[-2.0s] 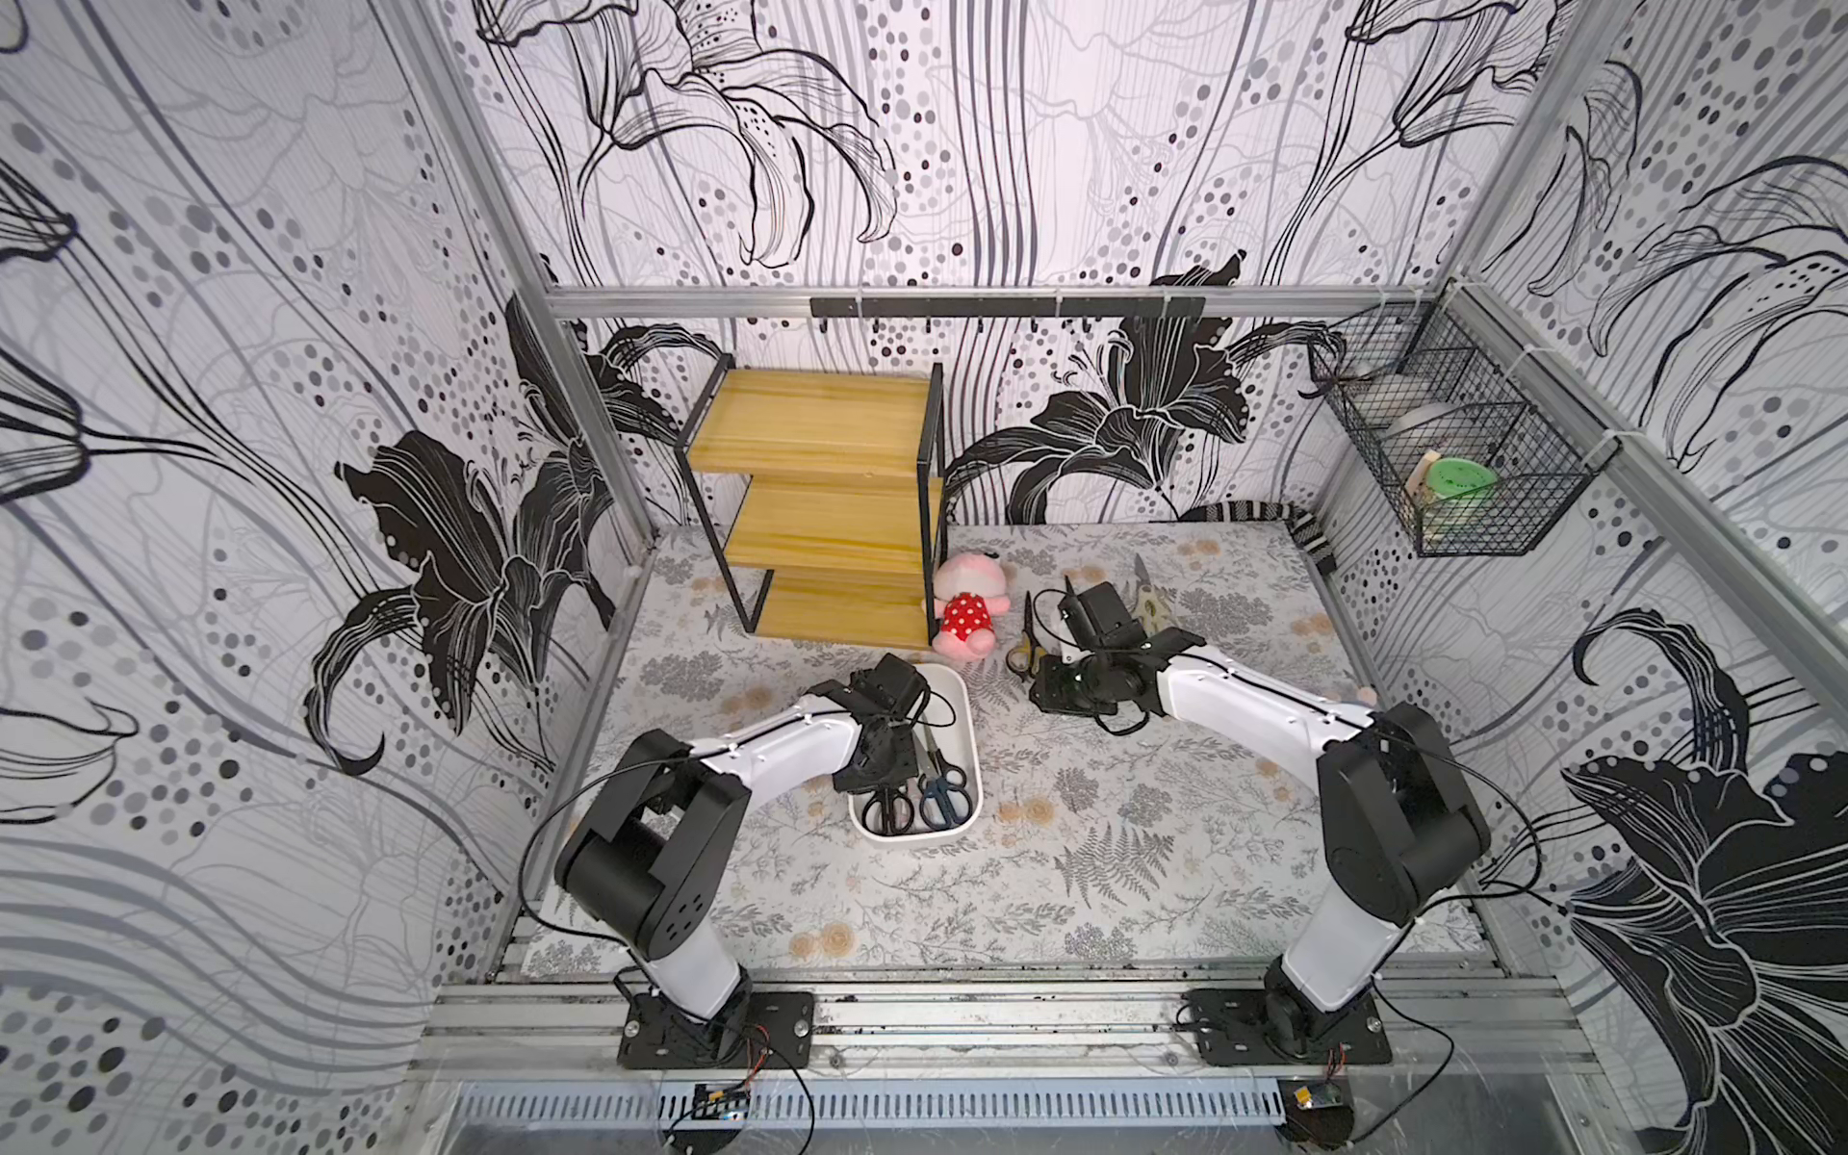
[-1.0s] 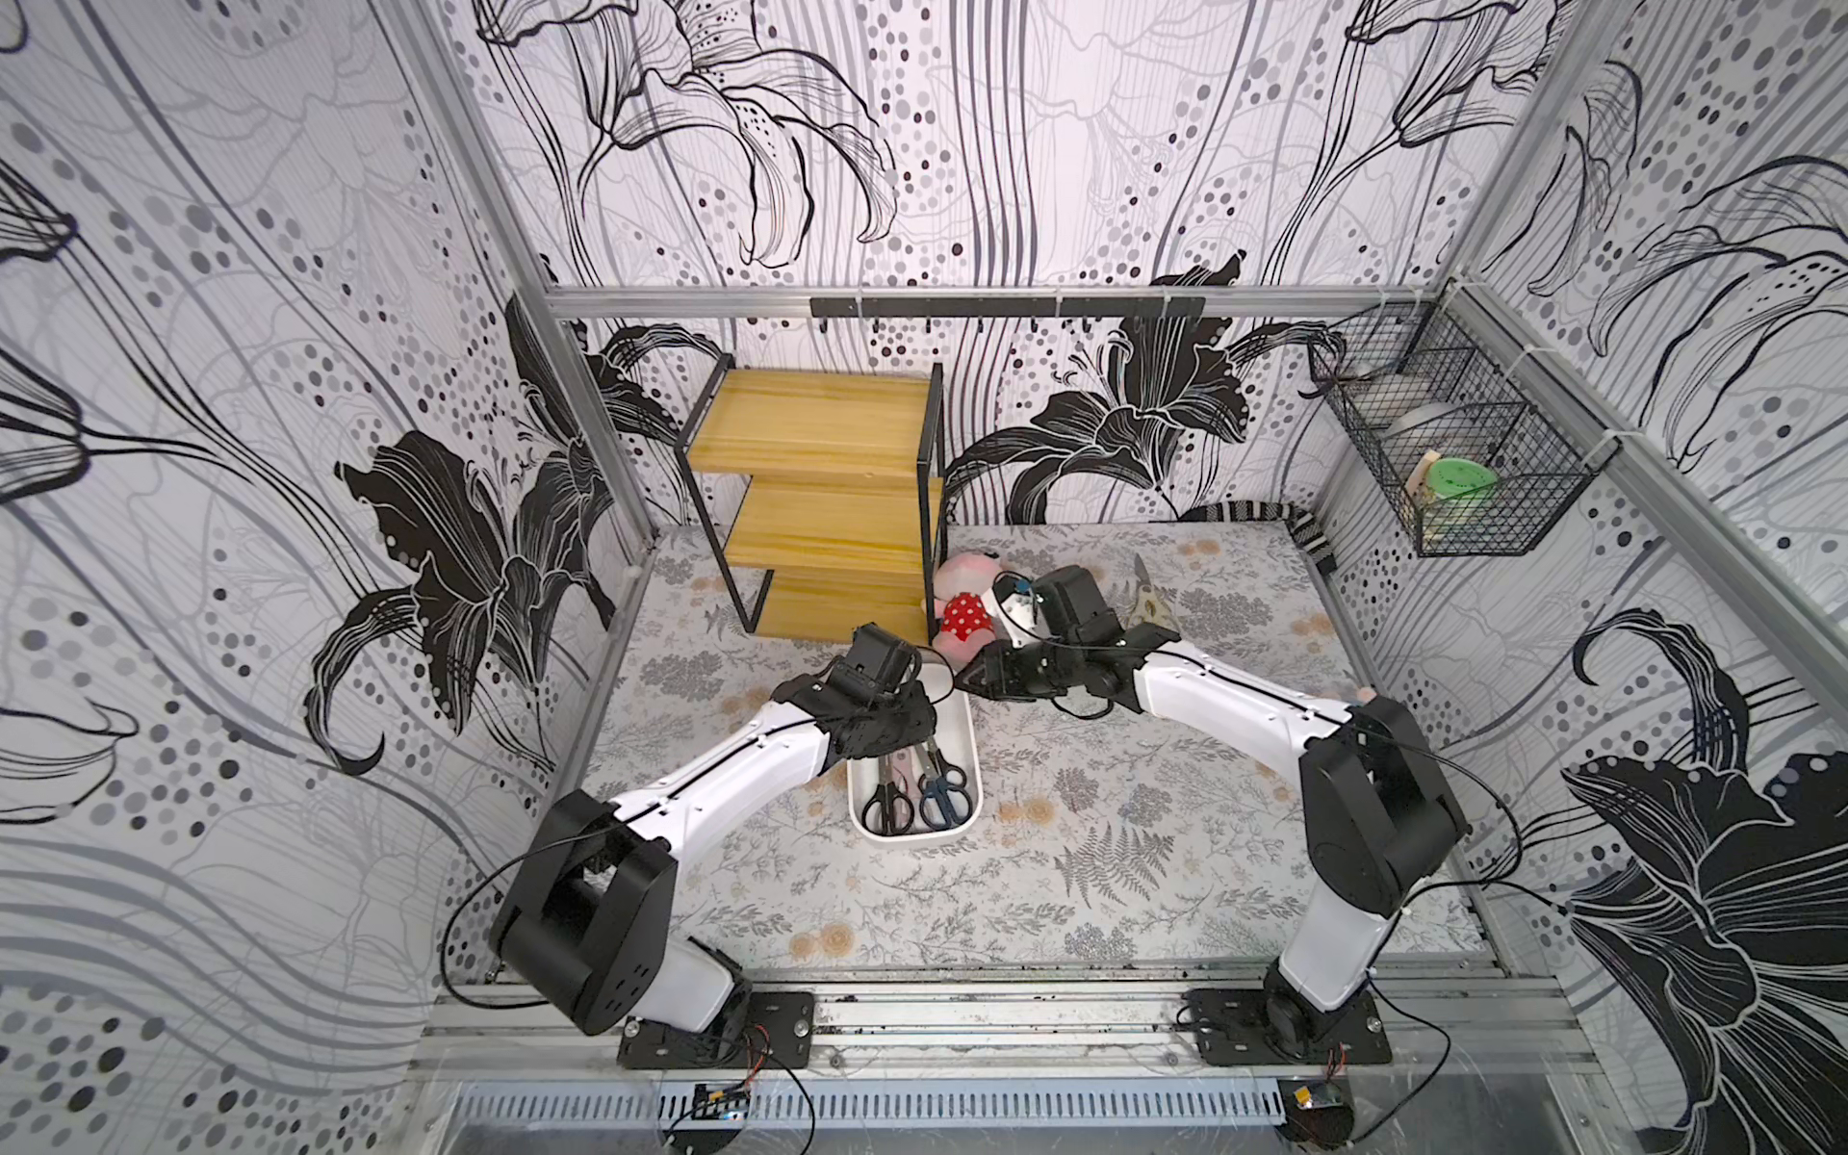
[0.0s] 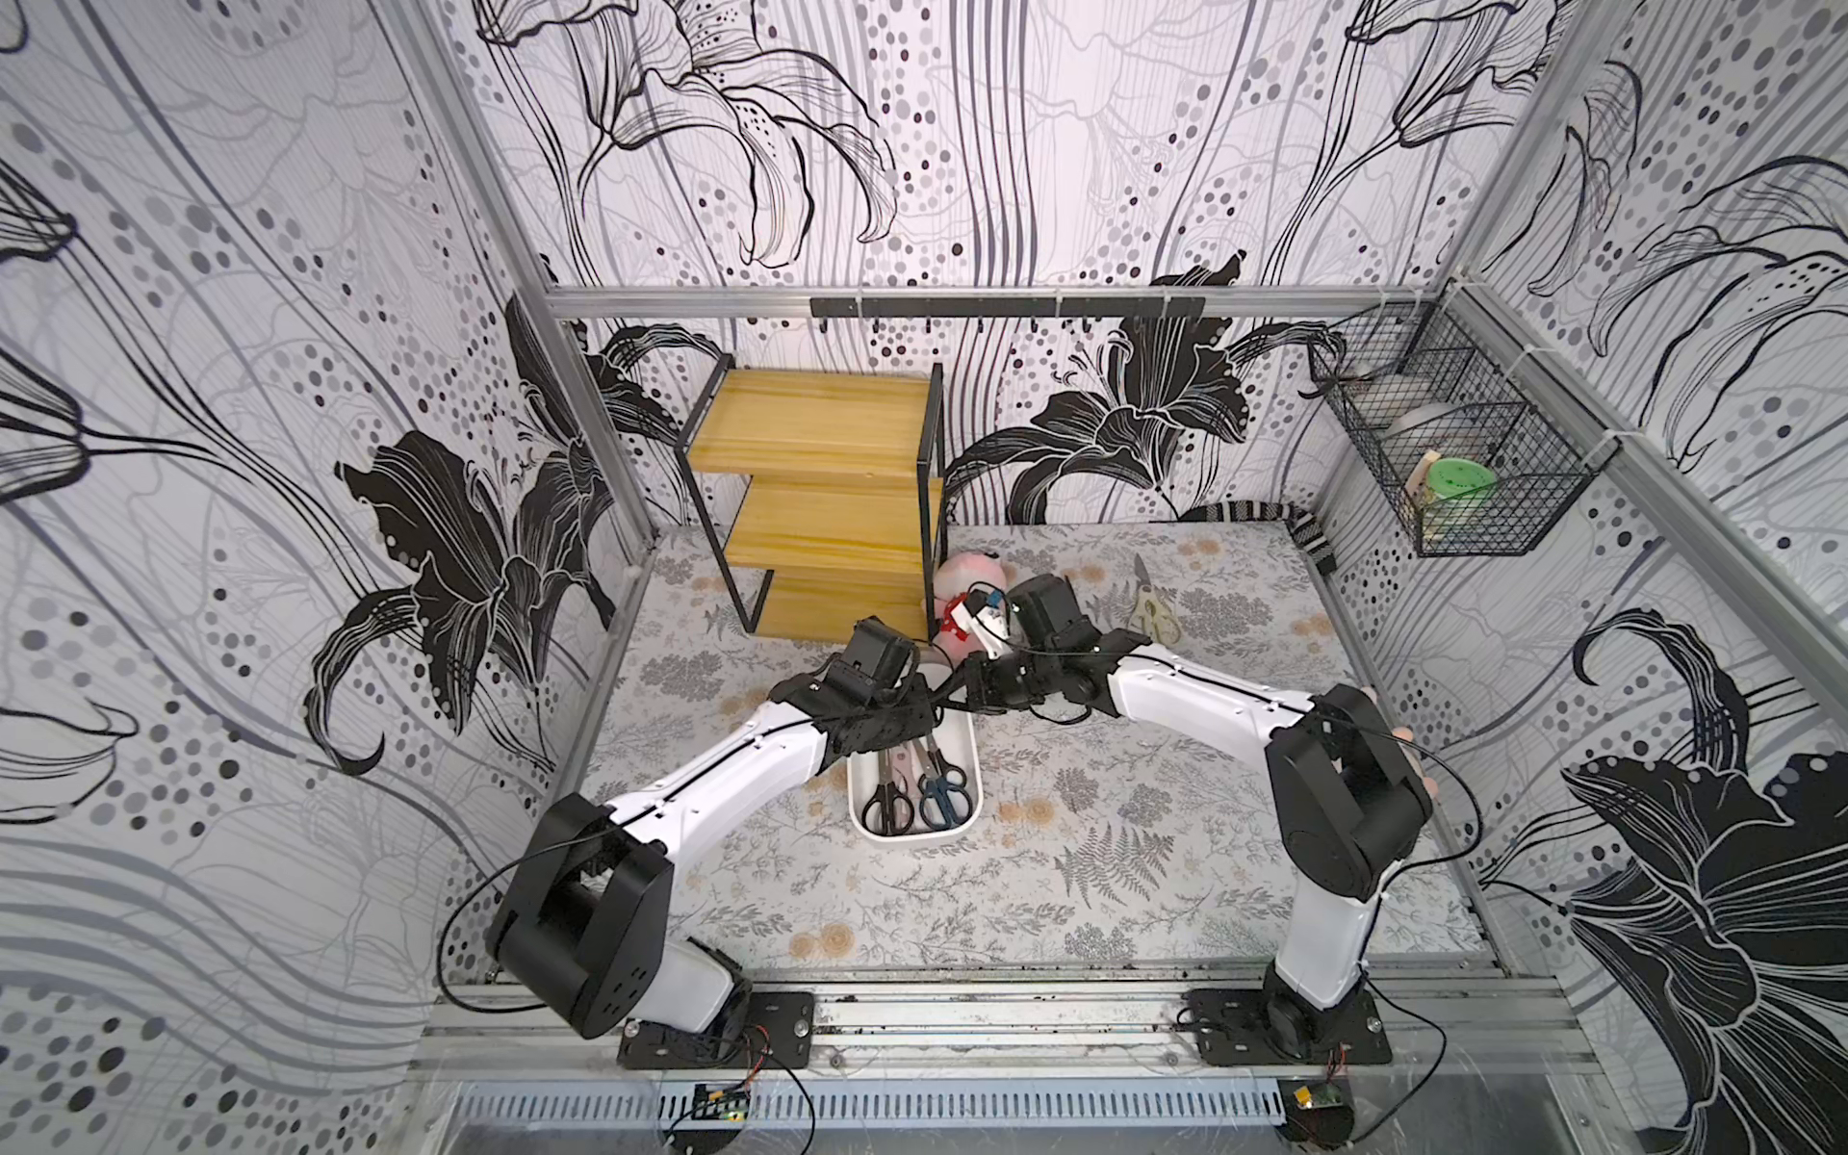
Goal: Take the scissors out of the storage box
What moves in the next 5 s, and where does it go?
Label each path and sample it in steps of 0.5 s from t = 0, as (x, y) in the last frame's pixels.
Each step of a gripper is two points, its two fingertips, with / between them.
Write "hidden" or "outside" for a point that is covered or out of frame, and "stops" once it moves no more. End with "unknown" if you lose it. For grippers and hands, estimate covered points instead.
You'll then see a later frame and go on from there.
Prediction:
small black scissors: (935, 702) (935, 702) (937, 702) (1001, 704) (1134, 709) (1163, 710) stops
robot's left gripper: (920, 717)/(933, 713) (915, 718)/(934, 711) (893, 701)/(918, 689) (865, 674)/(892, 661) (890, 679)/(914, 669) (893, 676)/(917, 667) (890, 680)/(914, 672) (876, 708)/(906, 700) (898, 753)/(927, 752) (902, 773)/(922, 773) (915, 793)/(940, 792)
robot's right gripper: (932, 696)/(936, 696) (931, 695)/(934, 695) (932, 696)/(934, 696) (1039, 672)/(1042, 673) (1169, 708)/(1173, 710) (1181, 714)/(1184, 716) (1182, 716)/(1186, 717) (1205, 684)/(1225, 691) (1133, 677)/(1163, 687) (1090, 689)/(1119, 699) (1081, 697)/(1109, 706)

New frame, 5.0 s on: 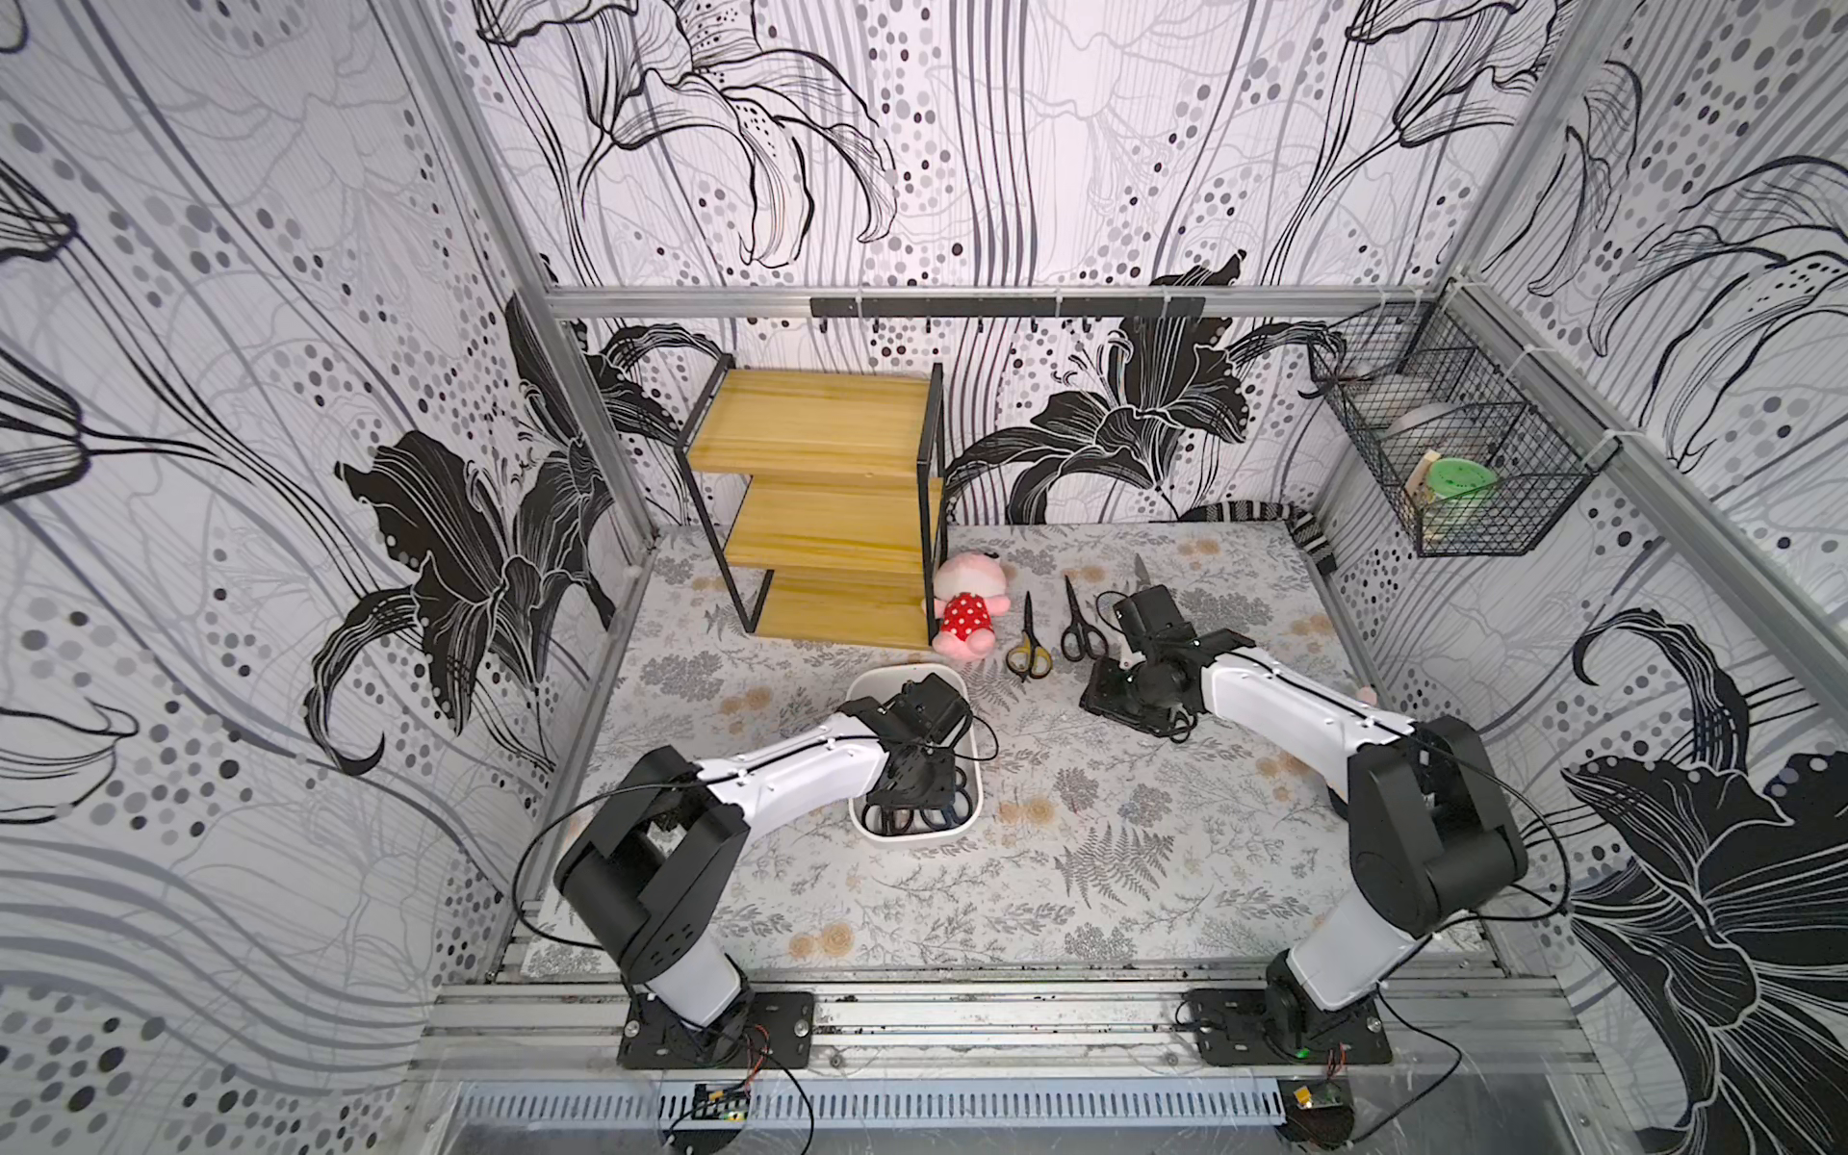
robot's left gripper: (913, 793)/(938, 793) (912, 797)/(936, 797) (906, 806)/(928, 806) (917, 813)/(924, 813) (914, 794)/(921, 794) (908, 764)/(915, 764) (917, 782)/(924, 781) (920, 787)/(926, 786) (925, 777)/(931, 776) stops
robot's right gripper: (1083, 698)/(1111, 708) (1067, 690)/(1095, 699) (1060, 695)/(1087, 703) (1063, 696)/(1090, 704) (1058, 693)/(1085, 701) (993, 680)/(1017, 685) (968, 699)/(989, 701) (948, 731)/(968, 731) (945, 742)/(961, 741) (947, 751)/(954, 750) (950, 754)/(953, 754)

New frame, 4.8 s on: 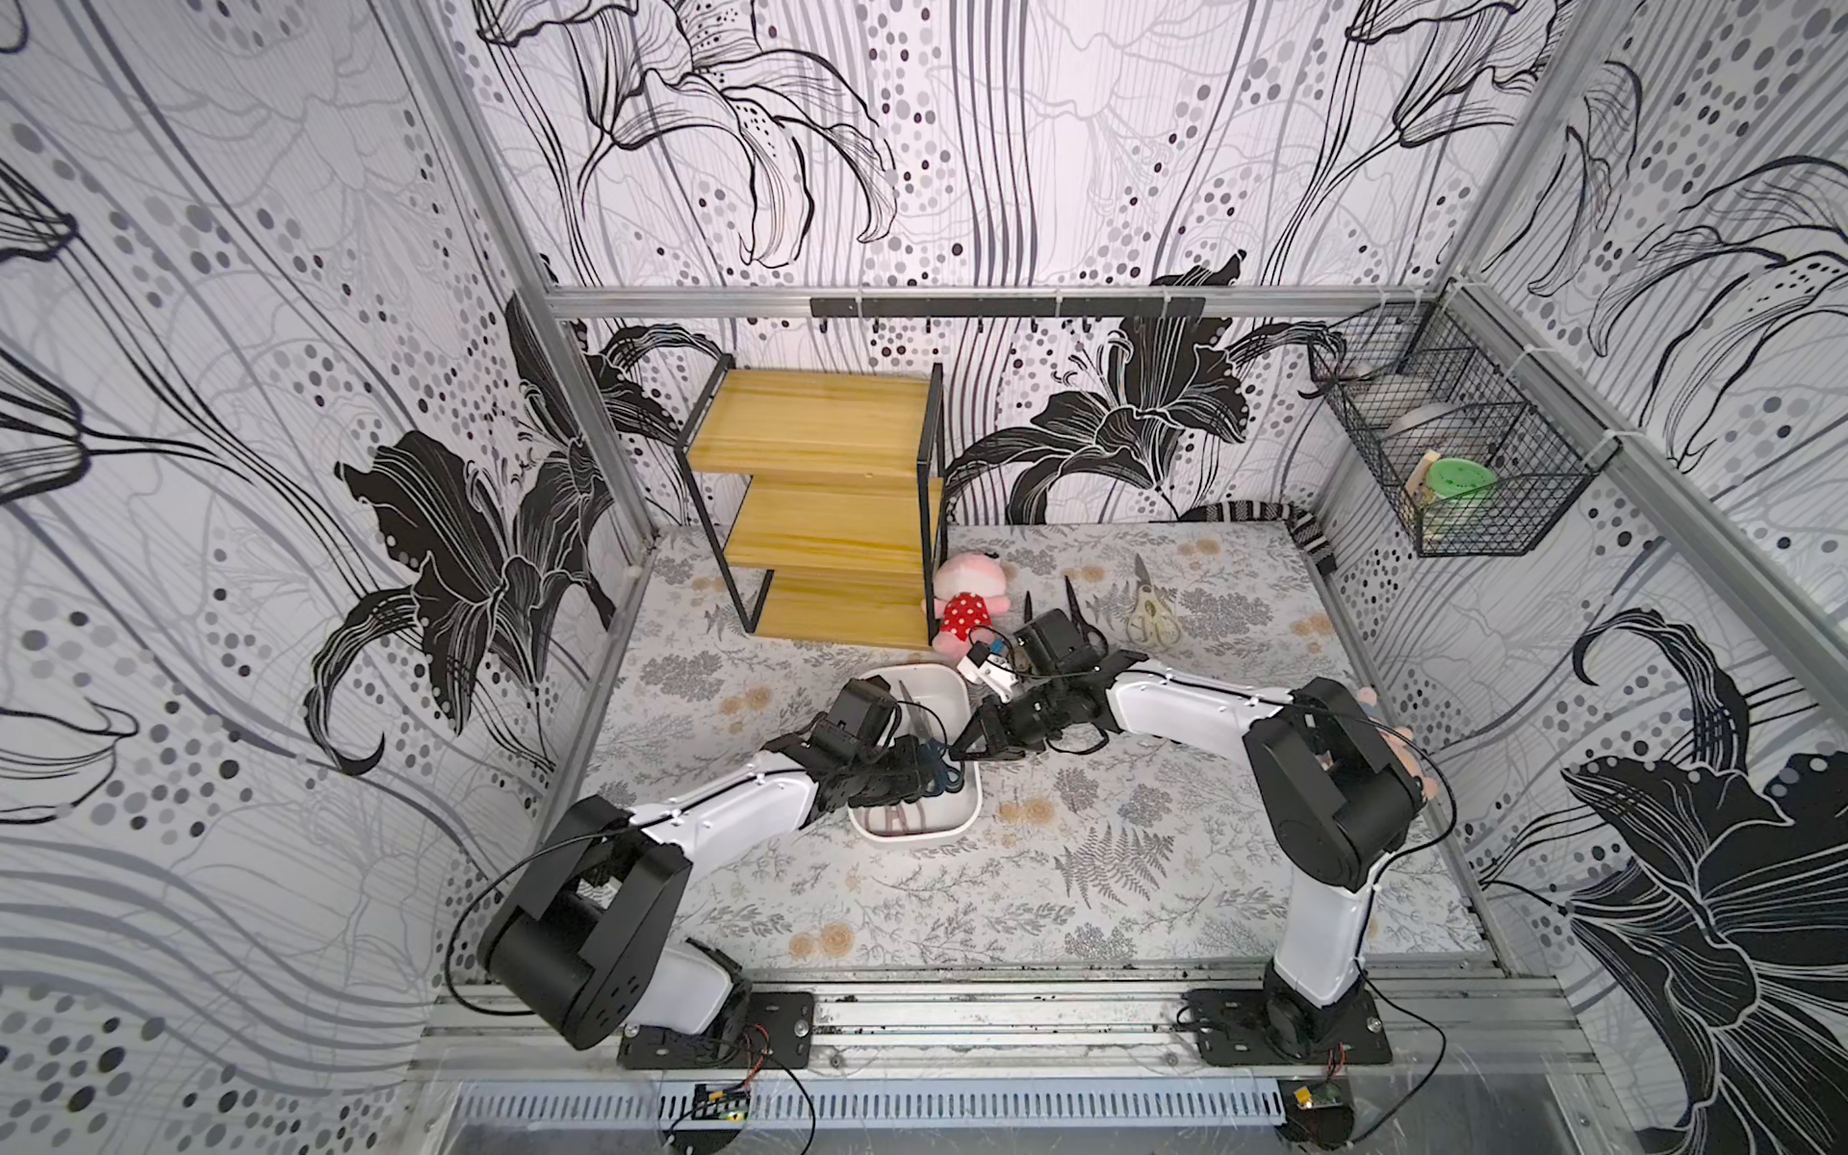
blue-handled scissors: (933, 751) (933, 751) (931, 749) (987, 703) (1033, 701) (1067, 721) (1097, 736) stops
robot's left gripper: (919, 777)/(932, 773) (900, 780)/(931, 770) (904, 734)/(943, 723) (875, 676)/(916, 663) (877, 671)/(916, 654) (869, 679)/(909, 662) (862, 714)/(903, 707) (879, 751)/(904, 752) (875, 773)/(895, 775) (878, 786)/(892, 788) (879, 789)/(889, 790)
robot's right gripper: (950, 754)/(953, 754) (948, 751)/(952, 751) (943, 732)/(946, 732) (994, 689)/(997, 689) (1098, 747)/(1102, 748) (1105, 747)/(1109, 748) (1113, 731)/(1128, 734) (1107, 661)/(1136, 669) (1061, 660)/(1086, 667) stops

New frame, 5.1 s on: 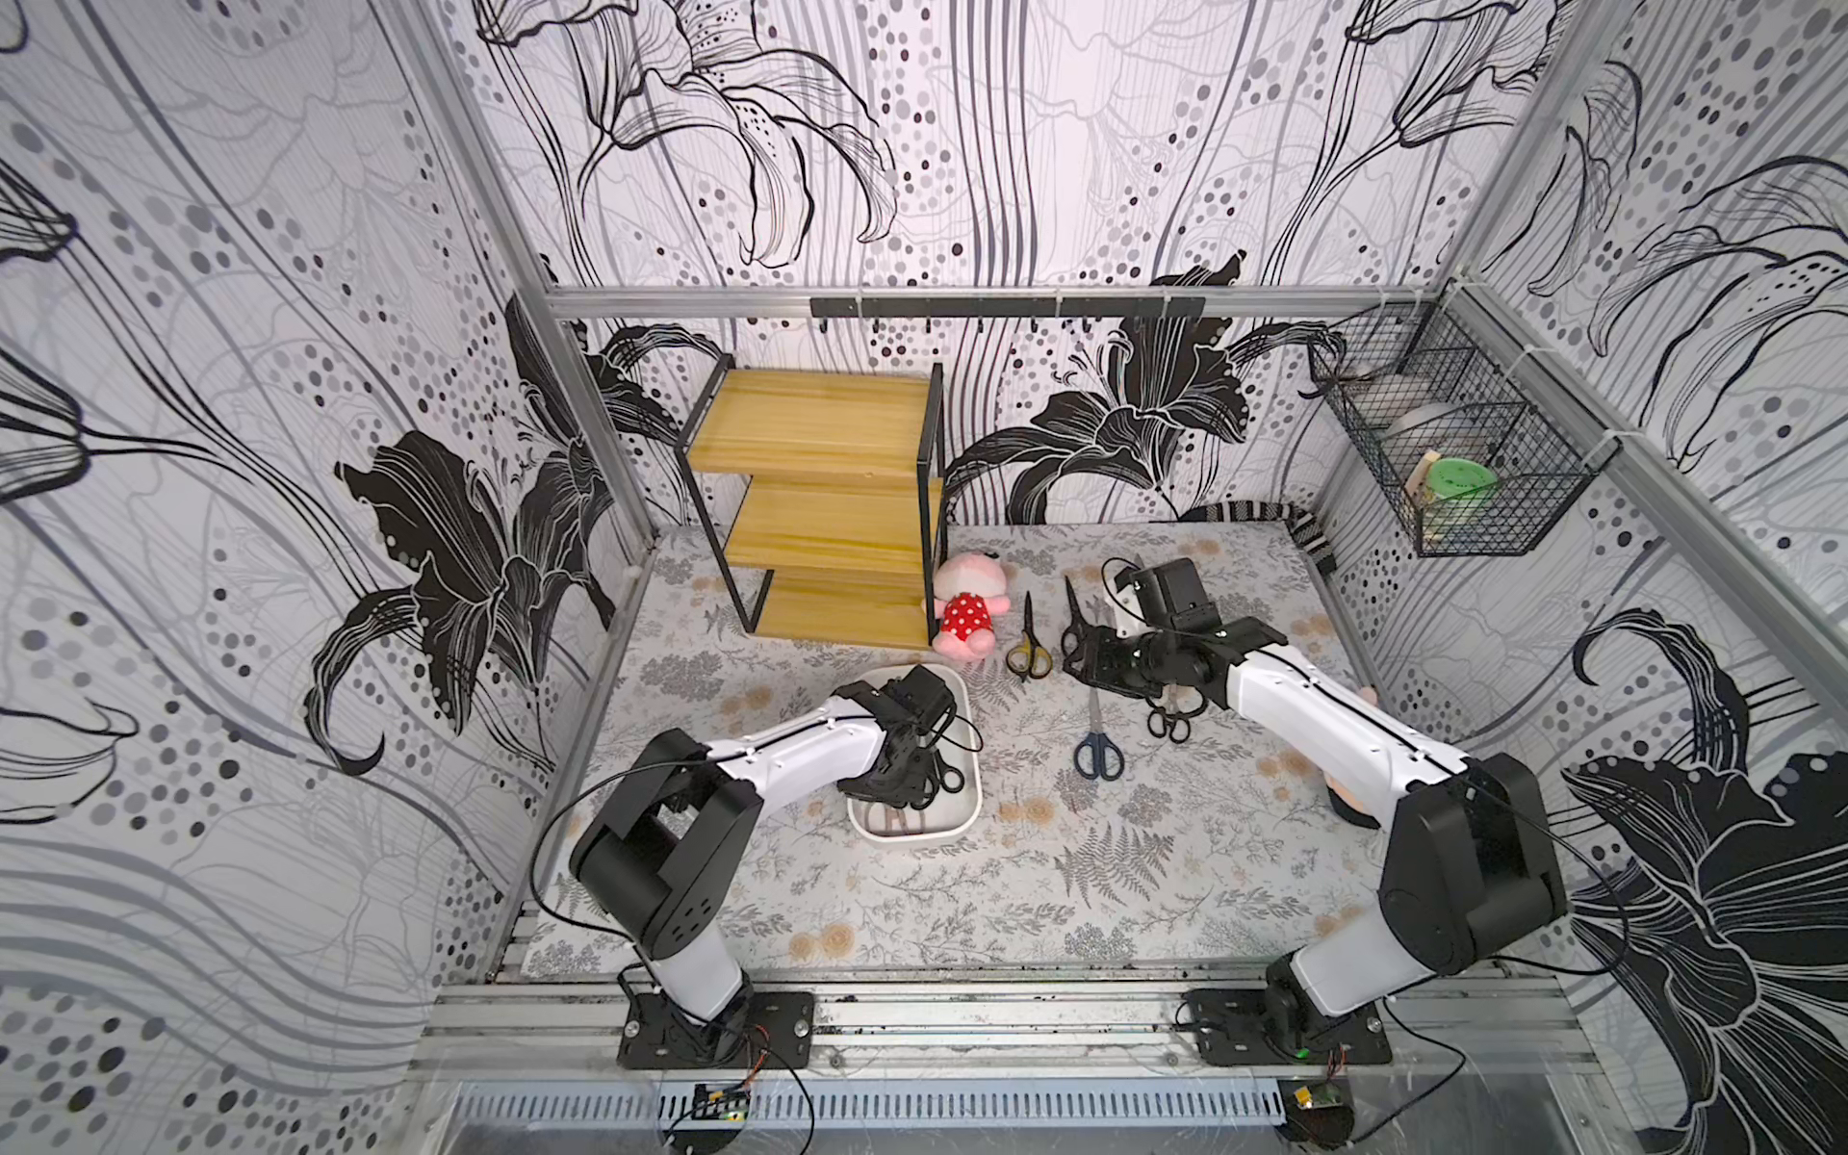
large black-handled scissors: (910, 765) (910, 765) (910, 765) (910, 765) (910, 765) (910, 760) (920, 739) (932, 720) (940, 712) (944, 710) (976, 710)
robot's left gripper: (881, 789)/(889, 790) (886, 786)/(887, 786) (885, 775)/(890, 775) (883, 775)/(898, 777) (887, 783)/(895, 784) (889, 782)/(893, 783) (885, 763)/(890, 763) (914, 741)/(918, 741) (922, 735)/(926, 735) (908, 721)/(938, 717) (862, 696)/(892, 688)
robot's right gripper: (1066, 661)/(1088, 666) (1067, 660)/(1089, 665) (1067, 660)/(1089, 665) (1068, 662)/(1090, 668) (1069, 662)/(1090, 668) (1069, 662)/(1090, 667) (1010, 673)/(1029, 676) (948, 716)/(966, 715) (952, 714)/(957, 714) (954, 711)/(957, 711) (991, 718)/(994, 718)

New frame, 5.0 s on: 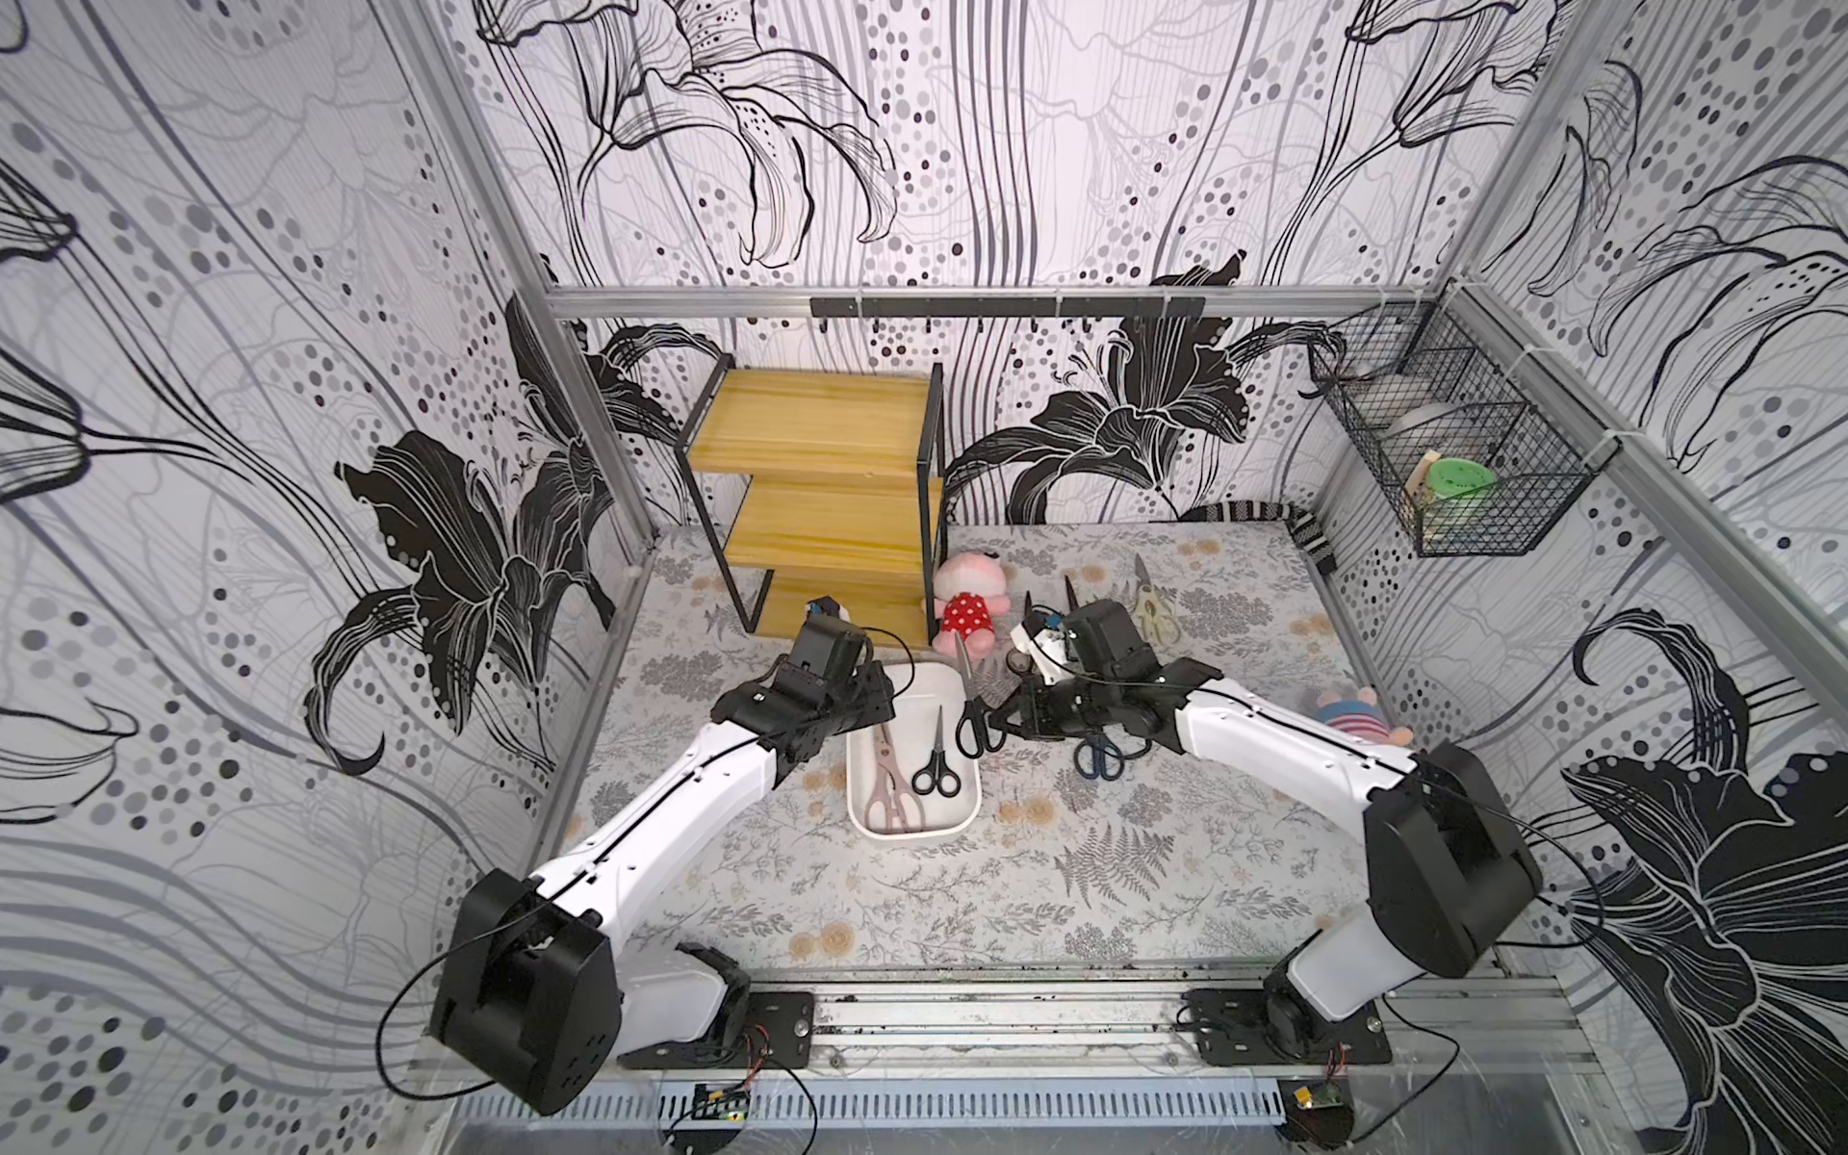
large black-handled scissors: (976, 710) (1028, 757) stops
medium black scissors: (938, 762) (938, 762) (938, 762) (938, 762) (938, 762) (938, 762) (938, 762) (940, 757) (941, 738) (945, 713) (948, 698)
robot's left gripper: (862, 696)/(892, 688) (866, 696)/(896, 688) (866, 708)/(895, 702) (869, 743)/(900, 741) (901, 756)/(916, 758) (906, 776)/(919, 778) (913, 774)/(925, 776) (919, 774)/(924, 775) (916, 754)/(921, 755) (922, 725)/(926, 725) (932, 718)/(936, 718)
robot's right gripper: (990, 718)/(994, 718) (1040, 769)/(1044, 770) (1044, 768)/(1048, 770) (1041, 740)/(1060, 745) (1035, 688)/(1050, 691) (1038, 688)/(1053, 691) (1041, 689)/(1056, 692) (1044, 689)/(1058, 692) (1031, 676)/(1044, 678) (969, 695)/(989, 696) (963, 705)/(973, 705)

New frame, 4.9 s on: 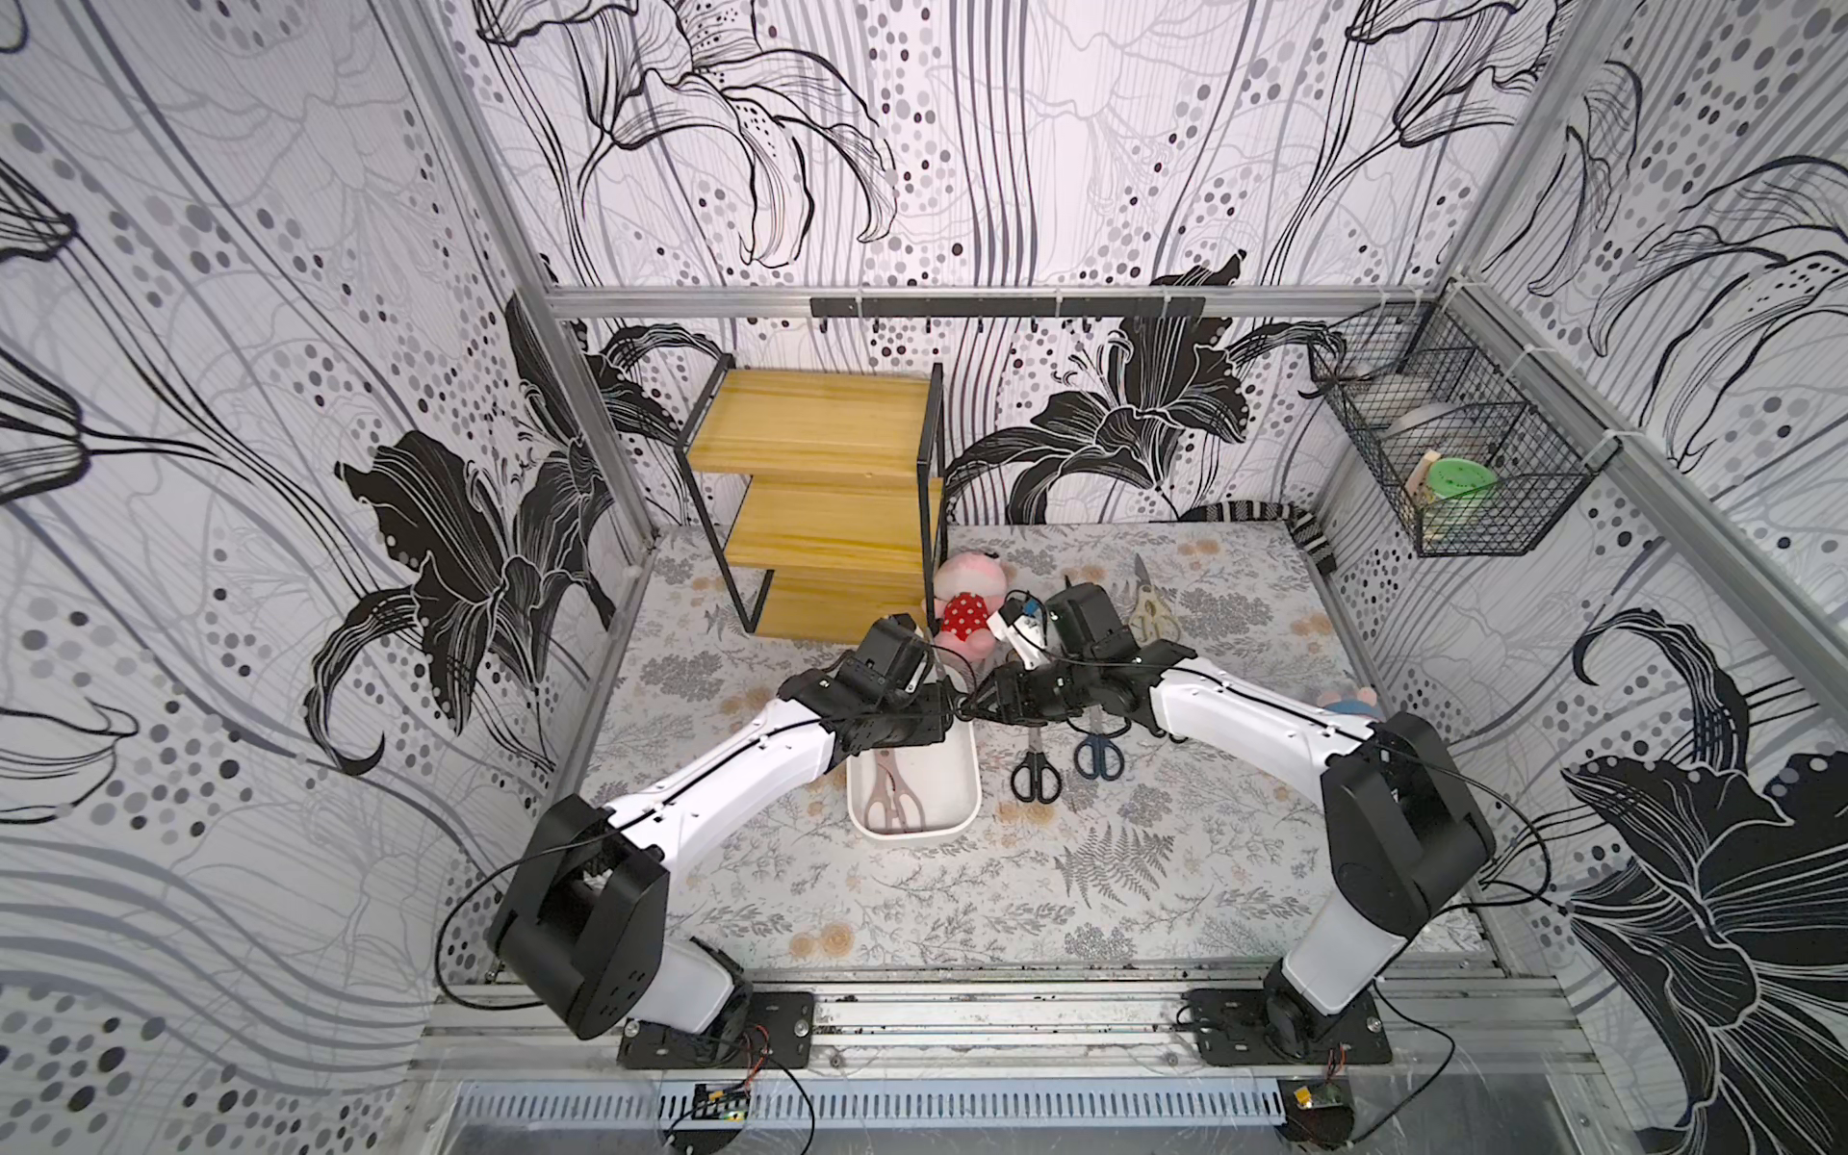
medium black scissors: (947, 699) (950, 696) (966, 715) (1059, 797) (1094, 843) (1106, 856) stops
pink scissors: (889, 783) (889, 783) (889, 783) (889, 783) (889, 783) (889, 783) (889, 783) (889, 783) (889, 783) (904, 778) (927, 770)
robot's left gripper: (931, 719)/(936, 719) (933, 717)/(938, 716) (904, 696)/(939, 691) (884, 668)/(918, 659) (878, 685)/(911, 675) (872, 685)/(905, 676) (858, 721)/(893, 714) (874, 761)/(910, 757) (886, 785)/(913, 783) (902, 784)/(929, 782) (926, 744)/(958, 740)
robot's right gripper: (962, 706)/(977, 707) (962, 702)/(966, 702) (977, 716)/(980, 717) (1070, 803)/(1075, 804) (1112, 874)/(1117, 877) (1115, 878)/(1122, 881) (1126, 853)/(1144, 857) (1070, 743)/(1105, 751) (1059, 722)/(1089, 728) stops

